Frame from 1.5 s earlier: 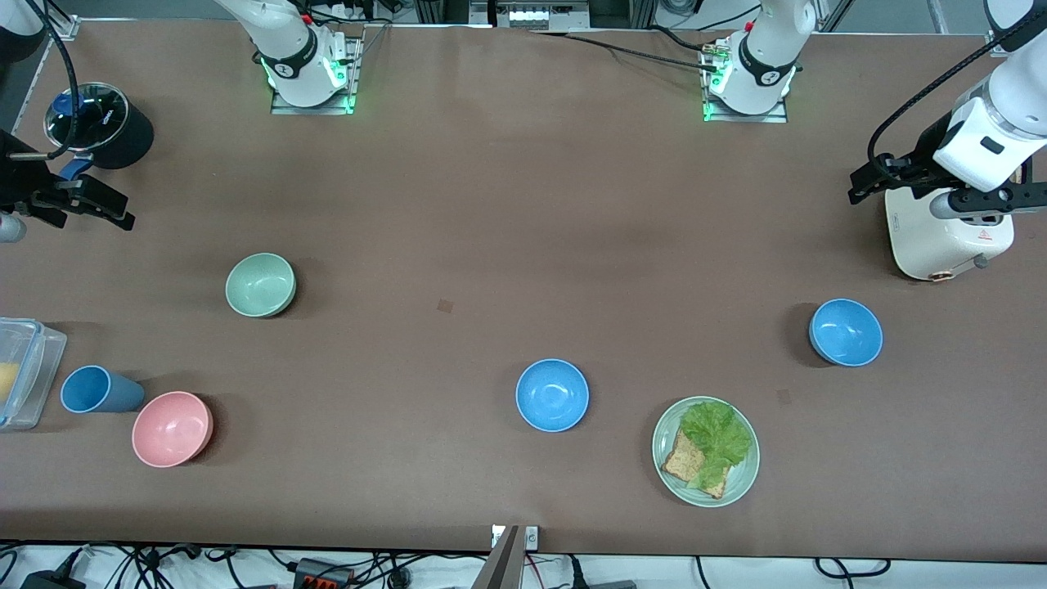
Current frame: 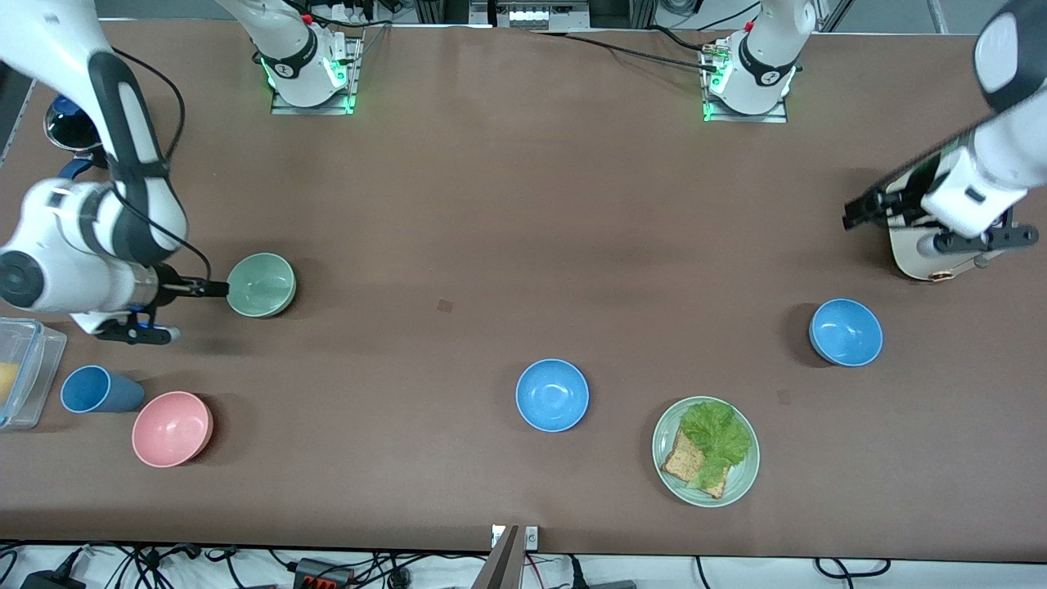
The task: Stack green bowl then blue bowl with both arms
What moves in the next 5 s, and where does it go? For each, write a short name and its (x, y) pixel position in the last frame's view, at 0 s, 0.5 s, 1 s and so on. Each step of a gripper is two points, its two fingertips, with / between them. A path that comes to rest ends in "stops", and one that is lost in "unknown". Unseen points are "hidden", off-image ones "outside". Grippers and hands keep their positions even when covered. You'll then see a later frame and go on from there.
green bowl: (260, 285) (264, 286) (268, 287) (314, 289) (412, 268) (511, 247) (549, 245) stops
blue bowl: (846, 332) (846, 332) (846, 332) (846, 332) (834, 322) (822, 312) (768, 291) (714, 279) (646, 256) (562, 219) (548, 231)
robot's left gripper: (848, 227)/(903, 222) (868, 308)/(914, 301) (856, 337)/(900, 333) (851, 341)/(890, 339) (866, 344)/(873, 344) (859, 324)/(862, 325) (798, 296)/(801, 296) (754, 287)/(757, 287) (670, 252)/(672, 252) (582, 212)/(584, 212) (580, 236)/(582, 236)
robot's right gripper: (180, 284)/(224, 289) (206, 284)/(245, 289) (230, 284)/(240, 285) (282, 291)/(284, 290) (430, 269)/(433, 269) (495, 248)/(497, 248) (519, 247)/(521, 247) (482, 268)/(514, 270) (339, 293)/(390, 303) (220, 305)/(270, 320) (71, 286)/(131, 292)

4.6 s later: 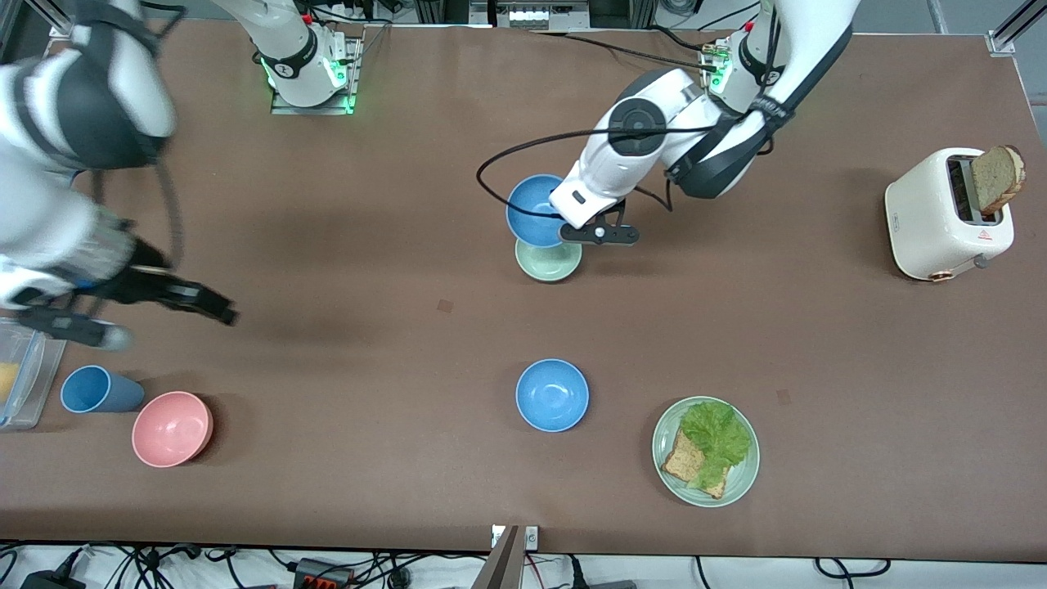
blue bowl: (543, 211) (549, 237) (548, 244) stops
robot's left gripper: (576, 215)/(579, 215) (582, 240)/(584, 240) (581, 246)/(583, 246) (574, 250)/(589, 249) (595, 257)/(621, 253) (650, 280)/(683, 274) (731, 297)/(771, 301) (795, 294)/(842, 295) (861, 265)/(915, 256) (880, 225)/(941, 222) (875, 221)/(937, 220)
robot's right gripper: (182, 305)/(232, 319) (64, 279)/(125, 285) (39, 256)/(104, 260) (63, 221)/(125, 223) (77, 204)/(138, 206) (77, 214)/(138, 215) stops

